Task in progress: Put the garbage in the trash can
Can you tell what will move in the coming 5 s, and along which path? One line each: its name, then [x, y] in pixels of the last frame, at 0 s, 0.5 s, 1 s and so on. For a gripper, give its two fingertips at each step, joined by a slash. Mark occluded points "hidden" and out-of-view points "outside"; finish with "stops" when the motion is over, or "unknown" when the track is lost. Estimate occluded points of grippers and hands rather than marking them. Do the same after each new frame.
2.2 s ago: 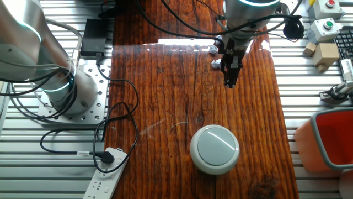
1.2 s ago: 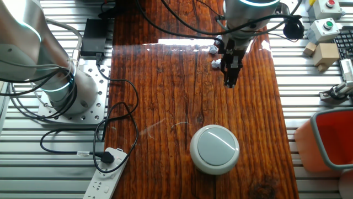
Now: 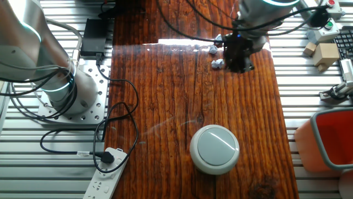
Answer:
crumpled paper ball: [218, 64] [218, 64] [218, 64] [218, 65] [218, 66] [222, 70] [228, 78] [232, 87] [229, 87] [229, 87] [231, 92]
gripper: [225, 66]/[229, 74] [234, 64]/[234, 65] [222, 58]/[226, 66] [219, 59]/[223, 68] [218, 61]/[221, 69] [222, 68]/[224, 70] [230, 79]/[232, 81] [232, 85]/[234, 87] [231, 85]/[233, 88] [230, 86]/[232, 88] [232, 88]/[234, 90]

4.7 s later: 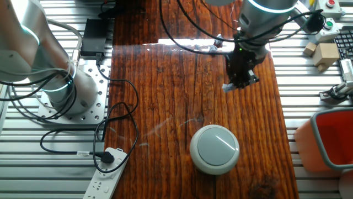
crumpled paper ball: [229, 87] [232, 95] [229, 113] [226, 131] [224, 137] [222, 137] [219, 137] [219, 135] [218, 131] [211, 143] [210, 146]
gripper: [231, 86]/[233, 88] [235, 95]/[236, 98] [234, 120]/[236, 123] [223, 136]/[226, 139] [225, 135]/[227, 137] [222, 135]/[225, 137] [220, 136]/[222, 139] [220, 136]/[223, 139] [216, 132]/[226, 142] stops

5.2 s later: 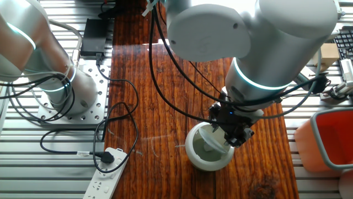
gripper: [216, 132]/[226, 142] [216, 132]/[226, 142] [218, 130]/[228, 140] [231, 117]/[236, 123] [230, 90]/[237, 101] [228, 72]/[234, 82] [229, 75]/[232, 80] [227, 74]/[235, 81] [226, 62]/[234, 71] [221, 43]/[231, 56] [216, 38]/[225, 50]

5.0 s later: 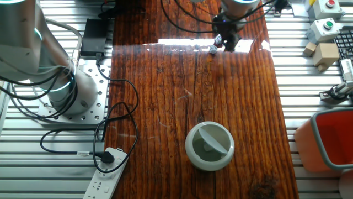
crumpled paper ball: [213, 50] [213, 50] [213, 51] [215, 53] [219, 58] [224, 74] [226, 88] [226, 93] [226, 93] [224, 113] [221, 130]
gripper: [215, 38]/[224, 51] [213, 47]/[220, 56] [212, 48]/[218, 56] [215, 50]/[217, 53] [221, 60]/[224, 63] [225, 76]/[229, 79] [225, 91]/[230, 94] [225, 91]/[230, 94] [226, 93]/[230, 97] [225, 117]/[229, 121] [219, 129]/[224, 133]

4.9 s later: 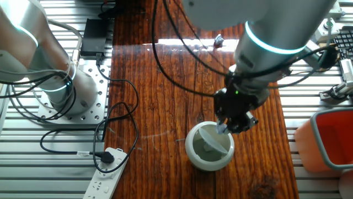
crumpled paper ball: [210, 146] [208, 146] [205, 148] [201, 146] stops
crumpled paper ball: [222, 129] [217, 135] [217, 135] [212, 152] stops
gripper: [220, 128]/[225, 132] [216, 134]/[221, 138] [216, 134]/[221, 138] [213, 128]/[227, 137] [214, 108]/[231, 122] [218, 79]/[227, 90] [215, 58]/[222, 67] [214, 58]/[222, 67] [214, 55]/[222, 64] [210, 37]/[217, 46] [204, 35]/[209, 43]

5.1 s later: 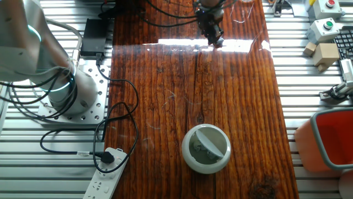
gripper: [204, 35]/[209, 43] [203, 36]/[209, 43] [203, 35]/[209, 43] [203, 35]/[208, 43] [203, 35]/[209, 43] [205, 35]/[210, 43] [215, 32]/[221, 40] [217, 34]/[222, 41] [217, 36]/[222, 44] [220, 42]/[222, 43] [220, 50]/[221, 51]

